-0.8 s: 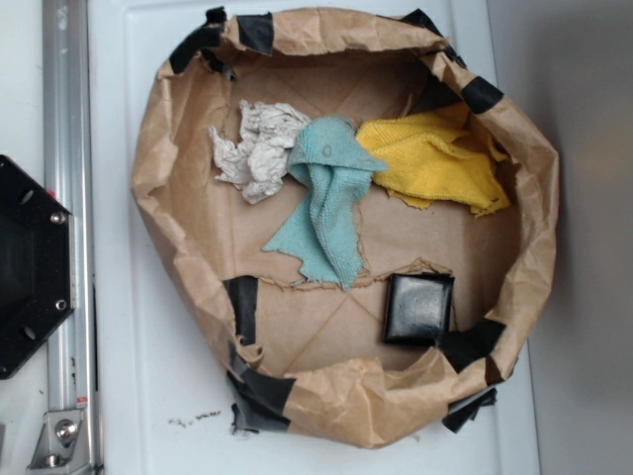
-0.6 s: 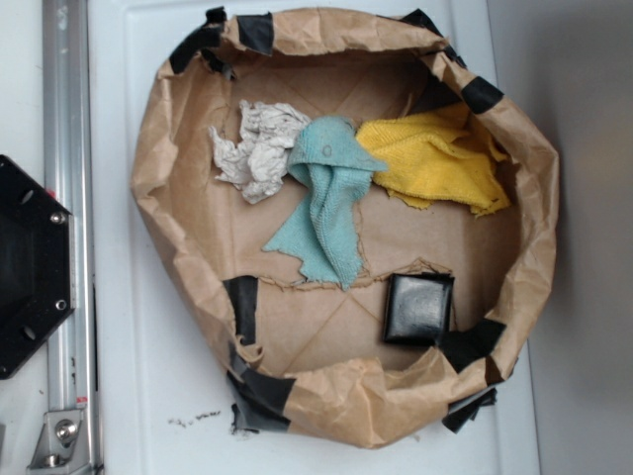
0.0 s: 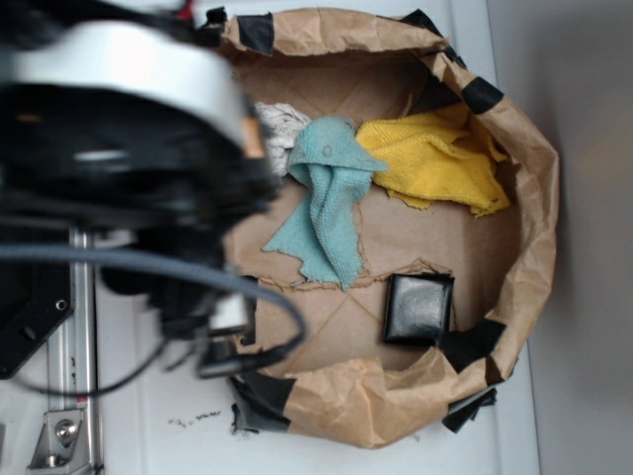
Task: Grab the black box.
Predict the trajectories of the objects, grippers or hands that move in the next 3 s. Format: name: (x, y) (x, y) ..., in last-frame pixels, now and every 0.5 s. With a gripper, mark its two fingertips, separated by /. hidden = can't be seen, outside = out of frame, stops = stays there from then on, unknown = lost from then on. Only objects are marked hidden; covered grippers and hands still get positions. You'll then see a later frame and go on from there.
robot gripper: (203, 134)/(193, 223) (351, 129)/(345, 219) (392, 168)/(384, 256) (415, 241)/(403, 329) (423, 265)/(413, 351) (412, 254)/(404, 322) (358, 147)/(354, 218)

